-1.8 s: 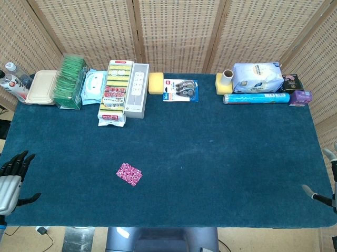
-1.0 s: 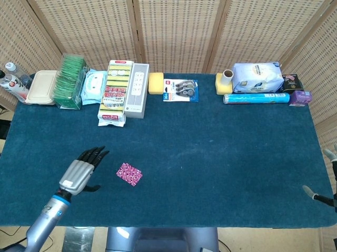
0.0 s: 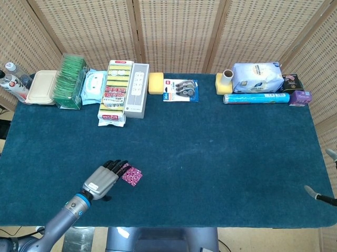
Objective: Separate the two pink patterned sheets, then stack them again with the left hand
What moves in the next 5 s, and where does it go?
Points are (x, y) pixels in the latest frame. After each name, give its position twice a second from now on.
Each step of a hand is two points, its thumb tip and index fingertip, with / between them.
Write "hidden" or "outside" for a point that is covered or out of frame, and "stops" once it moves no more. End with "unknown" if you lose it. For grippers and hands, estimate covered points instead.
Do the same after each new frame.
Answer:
pink patterned sheet: (129, 174) (129, 174) (125, 171) (116, 167) (114, 166) (114, 166) (113, 166) (103, 161) stops
left robot hand: (111, 198)/(131, 167) (110, 207)/(132, 177) (105, 207)/(124, 176) (94, 201)/(109, 169) (92, 200)/(108, 168) (96, 204)/(112, 172) (93, 203)/(107, 171) (85, 198)/(97, 165) (90, 200)/(106, 167) (100, 205)/(119, 172) (111, 205)/(129, 175)

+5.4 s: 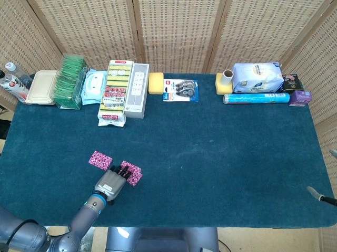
pink patterned sheet: (130, 170) (130, 167) (131, 166) (131, 165) (132, 161) (130, 155) (128, 152) stops
left robot hand: (113, 203)/(131, 173) (116, 199)/(134, 169) (117, 200)/(135, 169) (116, 203)/(134, 172) (119, 198)/(135, 167) (118, 191)/(133, 160) (120, 187)/(135, 156) (124, 186)/(143, 158) (123, 186)/(138, 163) (125, 185)/(139, 164) (126, 183)/(138, 165)

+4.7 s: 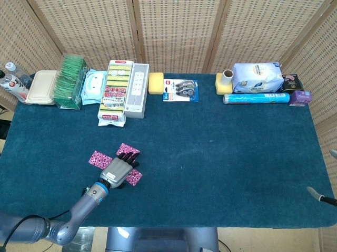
pink patterned sheet: (130, 175) (130, 175) (130, 175) (129, 176) (128, 175) (118, 166) (108, 164) (102, 163) stops
left robot hand: (125, 184)/(139, 164) (126, 183)/(138, 165) (125, 183)/(137, 165) (124, 182)/(136, 165) (123, 182)/(134, 164) (114, 174)/(122, 155) (104, 172)/(112, 154) (98, 170)/(106, 153) (97, 169)/(105, 152) stops

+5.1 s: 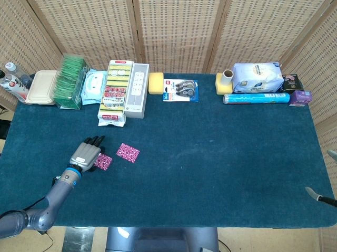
left robot hand: (96, 168)/(104, 151) (95, 167)/(105, 148) (96, 170)/(106, 150) (96, 170)/(105, 150) (96, 168)/(105, 148) (95, 172)/(104, 152) (98, 168)/(107, 148) (118, 164)/(126, 143) (123, 162)/(132, 142) stops

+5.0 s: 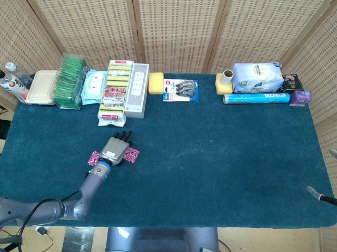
pink patterned sheet: (127, 153) (126, 154) (124, 153) (110, 152) (101, 161) stops
left robot hand: (124, 161)/(132, 144) (122, 161)/(131, 144) (120, 160)/(128, 143) (106, 159)/(113, 142) (95, 167)/(102, 150) (95, 167)/(102, 151) (97, 169)/(103, 151) (96, 169)/(103, 150) (96, 169)/(103, 150) (91, 171)/(97, 149) (68, 180)/(68, 149)

